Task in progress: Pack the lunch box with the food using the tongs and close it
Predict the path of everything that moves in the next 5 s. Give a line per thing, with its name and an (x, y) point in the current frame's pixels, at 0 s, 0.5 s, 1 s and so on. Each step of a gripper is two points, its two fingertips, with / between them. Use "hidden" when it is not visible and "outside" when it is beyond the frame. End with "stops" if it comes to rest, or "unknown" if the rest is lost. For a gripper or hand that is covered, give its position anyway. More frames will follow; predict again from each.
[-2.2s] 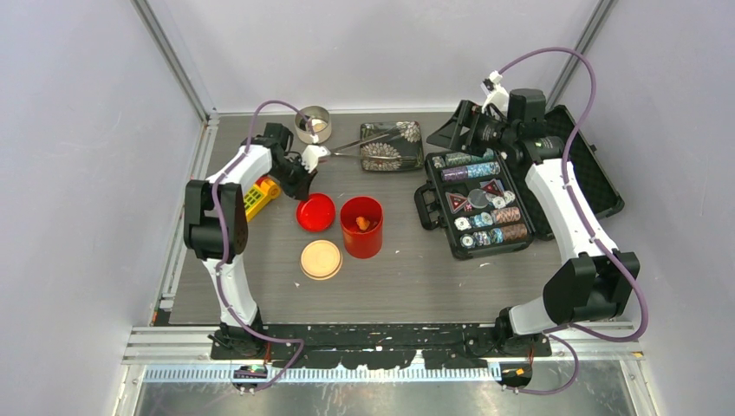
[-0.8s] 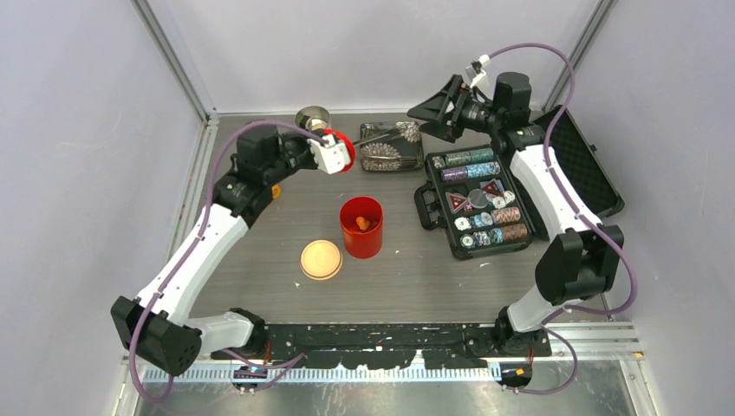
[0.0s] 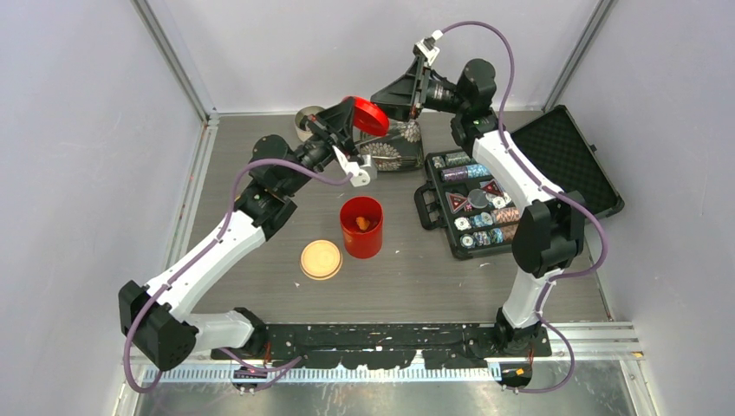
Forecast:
red lid with metal handle: (369, 116) (371, 114) (369, 117) (376, 124) (387, 149) (382, 189) (369, 209) (362, 209) (360, 211) (362, 215) (381, 205)
red cylindrical lunch container: (362, 228) (362, 228) (362, 228) (362, 228) (362, 228) (362, 228) (362, 228) (362, 228) (362, 228) (362, 228) (381, 219)
robot's left gripper: (354, 100)/(354, 101) (355, 92)/(356, 93) (353, 100)/(354, 103) (332, 112)/(344, 145) (262, 121)/(294, 149) (229, 166)/(267, 166) (227, 172)/(265, 168) (226, 173)/(264, 167) (224, 173)/(261, 167) (224, 173)/(261, 168) (231, 176)/(267, 174)
robot's right gripper: (370, 100)/(369, 110) (370, 104)/(370, 104) (372, 106)/(372, 107) (380, 112)/(380, 113) (401, 131)/(402, 130) (379, 180)/(380, 179) (366, 203)/(366, 202) (359, 204)/(360, 202) (360, 208)/(361, 206) (362, 211)/(363, 209) (381, 199)/(382, 197)

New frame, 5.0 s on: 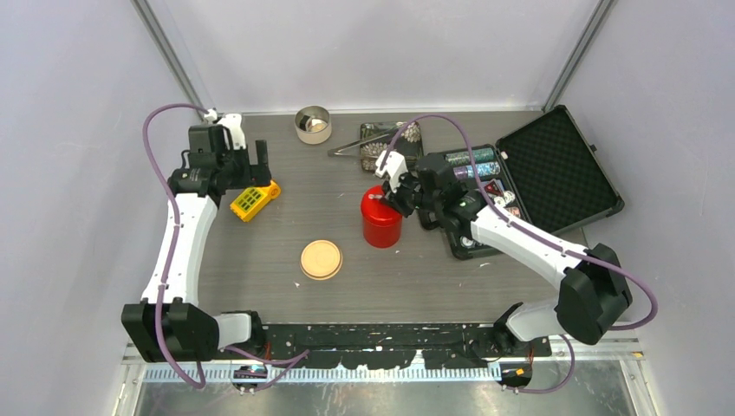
round beige lid: (322, 260) (322, 260) (322, 260) (322, 260) (322, 254) (329, 241) (340, 240) (345, 237) (344, 233) (349, 190) (355, 139)
robot's left gripper: (233, 177)/(269, 175) (254, 196)/(285, 202) (285, 233)/(299, 244) (297, 243)/(308, 252) (305, 241)/(306, 242) (314, 233)/(315, 233) (330, 234)/(331, 234) (337, 234)/(337, 234) (329, 224)/(339, 222) (277, 158)/(298, 166) (287, 151)/(299, 175)
robot's right gripper: (383, 198)/(384, 197) (388, 205)/(398, 192) (378, 186)/(394, 168) (383, 178)/(401, 160) (389, 196)/(402, 171) (383, 229)/(383, 198) (375, 237)/(368, 212) (363, 232)/(357, 212) (359, 220)/(358, 216) (372, 160)/(374, 156) (370, 147)/(373, 147)

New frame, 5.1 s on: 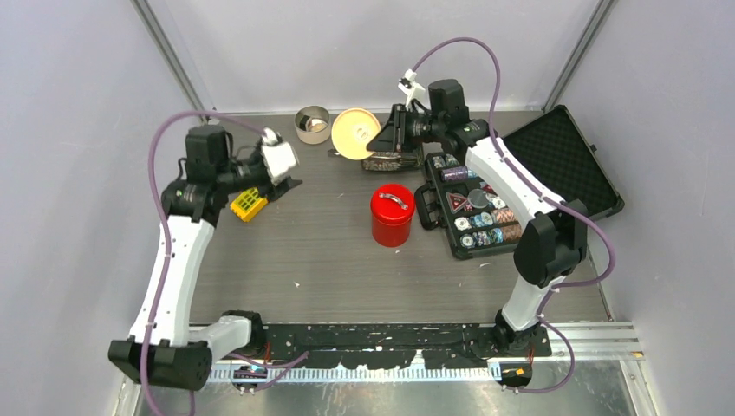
round beige lid: (356, 133) (344, 141) (342, 144) (343, 140) (312, 124) (306, 118) (310, 119) (312, 120) (312, 121) (312, 127) (309, 150)
small beige steel-lined container: (312, 124) (312, 124) (312, 124) (312, 124) hidden (312, 124) (312, 124) (312, 124) (313, 126) (313, 133) (310, 156)
robot's left gripper: (293, 155)/(302, 180) (335, 163)/(333, 178) (337, 169)/(336, 172) (337, 164)/(336, 165) (315, 144)/(315, 145) (309, 125)/(310, 126) (314, 116)/(314, 117) (316, 119)/(316, 120) (319, 123)/(319, 124) (320, 134)/(320, 135) (315, 155)/(315, 156)
robot's right gripper: (369, 148)/(371, 148) (358, 156)/(360, 157) (355, 160)/(357, 161) (355, 156)/(357, 157) (385, 119)/(395, 129) (419, 110)/(429, 121) (450, 110)/(460, 121) stops

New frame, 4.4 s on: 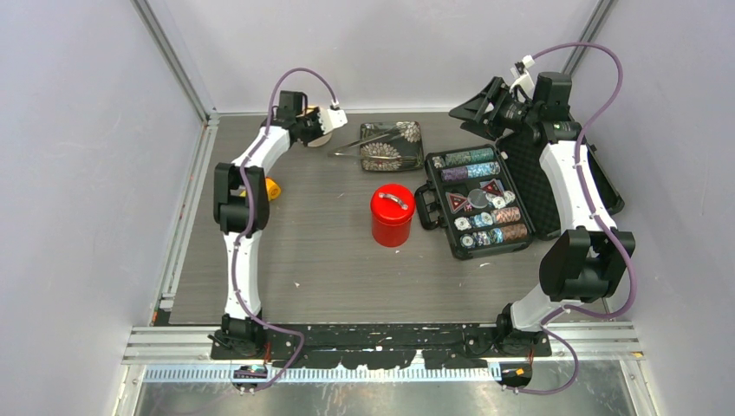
round beige lid: (312, 123) (309, 146) (311, 178) (324, 204) (339, 209) stops
small beige steel-lined container: (314, 129) (310, 152) (312, 184) (325, 210) (340, 216) stops
robot's left gripper: (320, 132)/(321, 133) (316, 150)/(317, 151) (309, 192)/(309, 193) (329, 225)/(329, 226) (339, 224)/(339, 231) (335, 196)/(338, 210) (327, 208)/(330, 223) (331, 215)/(333, 227) (333, 208)/(336, 221) (340, 199)/(345, 214) (342, 203)/(346, 218)

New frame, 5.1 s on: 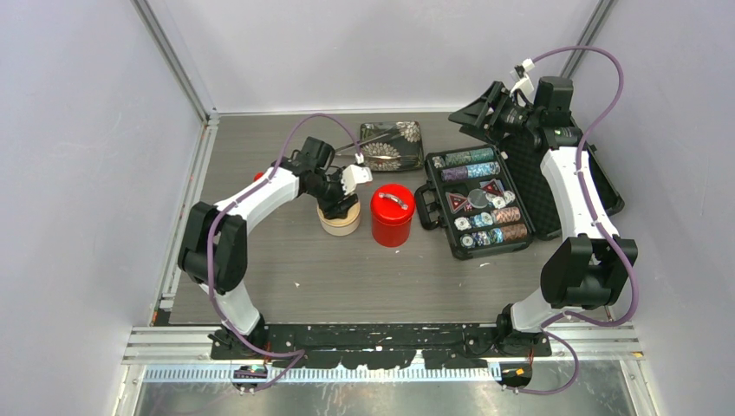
robot's left gripper: (342, 203)/(347, 218) (342, 203)/(347, 217) (333, 194)/(338, 214) (334, 198)/(336, 219) (336, 204)/(339, 224) (338, 205)/(341, 225) (340, 206)/(343, 225) (344, 207)/(348, 226) (339, 205)/(343, 224) (332, 204)/(338, 224) (330, 195)/(343, 220)
robot's right gripper: (451, 117)/(461, 128) (451, 119)/(461, 130) (451, 119)/(461, 130) (451, 120)/(461, 130) (451, 120)/(461, 130) (451, 122)/(461, 132) (451, 120)/(462, 130) (452, 119)/(462, 128) (451, 119)/(462, 129) (451, 120)/(463, 129) (451, 135)/(466, 142)

